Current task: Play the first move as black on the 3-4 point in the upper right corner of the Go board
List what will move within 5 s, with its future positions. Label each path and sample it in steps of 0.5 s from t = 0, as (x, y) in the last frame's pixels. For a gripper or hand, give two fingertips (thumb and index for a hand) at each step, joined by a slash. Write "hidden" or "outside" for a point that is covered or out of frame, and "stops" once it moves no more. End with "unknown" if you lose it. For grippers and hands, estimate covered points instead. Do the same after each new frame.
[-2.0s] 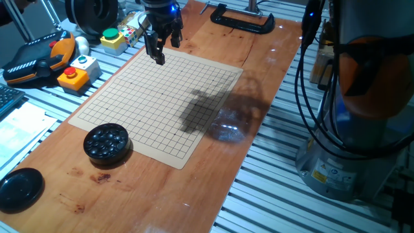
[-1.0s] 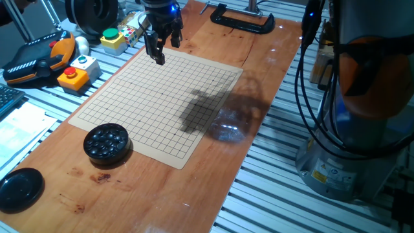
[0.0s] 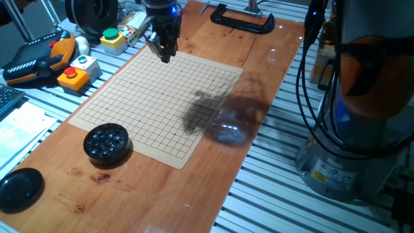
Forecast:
human hand: outside outside (28, 5)/(32, 8) (28, 7)/(32, 10) (26, 9)/(30, 12) (24, 8)/(29, 10) (23, 11)/(29, 14) (24, 12)/(30, 15) (34, 3)/(45, 6) outside outside
gripper: (166, 59)/(170, 55) (167, 60)/(167, 60) (160, 72)/(160, 72) (156, 81)/(156, 81) (152, 86)/(152, 86) (151, 90)/(151, 90) (150, 97)/(150, 97) (150, 98)/(150, 98) (150, 98)/(150, 98) (150, 98)/(150, 98) (144, 101)/(144, 101)

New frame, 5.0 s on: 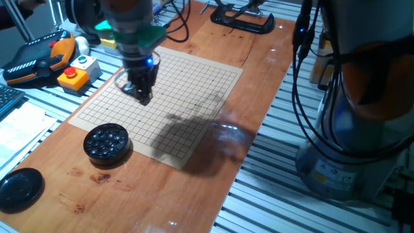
human hand: outside (31, 1)/(38, 3) (13, 8)/(18, 13) (9, 8)/(14, 14) (7, 10)/(12, 16) stops
gripper: (144, 101)/(144, 101) (129, 109)/(129, 109) (122, 115)/(122, 115) (116, 119)/(116, 119) (111, 125)/(111, 125) (108, 132)/(108, 132) (107, 134)/(107, 134) stops

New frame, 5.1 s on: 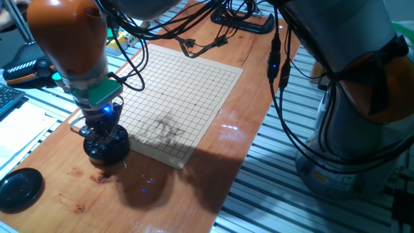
human hand: (8, 10)/(12, 16) (6, 10)/(10, 16) (6, 10)/(10, 16) (7, 10)/(11, 16) (7, 10)/(12, 16) (7, 10)/(12, 16) (8, 10)/(13, 16) (9, 10)/(14, 15) (9, 10)/(14, 15) (18, 7)/(24, 12) (25, 4)/(32, 9)

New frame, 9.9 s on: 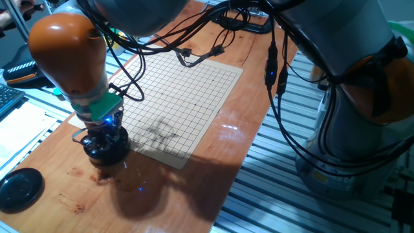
black Go stone: (108, 142) (108, 142) (108, 142) (108, 142) (108, 142) (107, 140) (107, 137) (107, 124) (110, 116) (113, 112) (114, 111)
human hand: (28, 4)/(36, 8) (28, 4)/(36, 8) (28, 4)/(36, 8) (28, 4)/(36, 8) (28, 4)/(36, 8) (19, 6)/(25, 12) (6, 10)/(11, 16) (5, 10)/(9, 16) (3, 5)/(8, 9) (3, 8)/(8, 13) (3, 10)/(8, 15)
gripper: (106, 144)/(111, 140) (107, 144)/(110, 140) (107, 143)/(110, 140) (108, 143)/(110, 140) (108, 142)/(109, 141) (109, 141)/(109, 141) (107, 135)/(107, 135) (106, 122)/(106, 122) (110, 114)/(110, 114) (113, 110)/(113, 110) (113, 110)/(113, 110)

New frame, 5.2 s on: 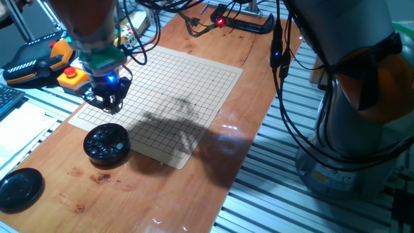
black Go stone: (114, 111) (114, 111) (113, 109) (111, 107) (110, 104) (109, 105) (107, 105) (101, 106) (99, 107) stops
human hand: (3, 10)/(8, 15) (3, 11)/(8, 16) (4, 8)/(8, 12) (4, 4)/(9, 8) (5, 1)/(10, 3) (5, 6)/(9, 10) (5, 11)/(9, 16) stops
gripper: (113, 110)/(113, 110) (113, 110)/(113, 110) (111, 110)/(112, 110) (110, 104)/(110, 104) (110, 103)/(110, 103) (110, 103)/(110, 103) (106, 104)/(107, 104) (100, 106)/(100, 106) (96, 106)/(97, 106) stops

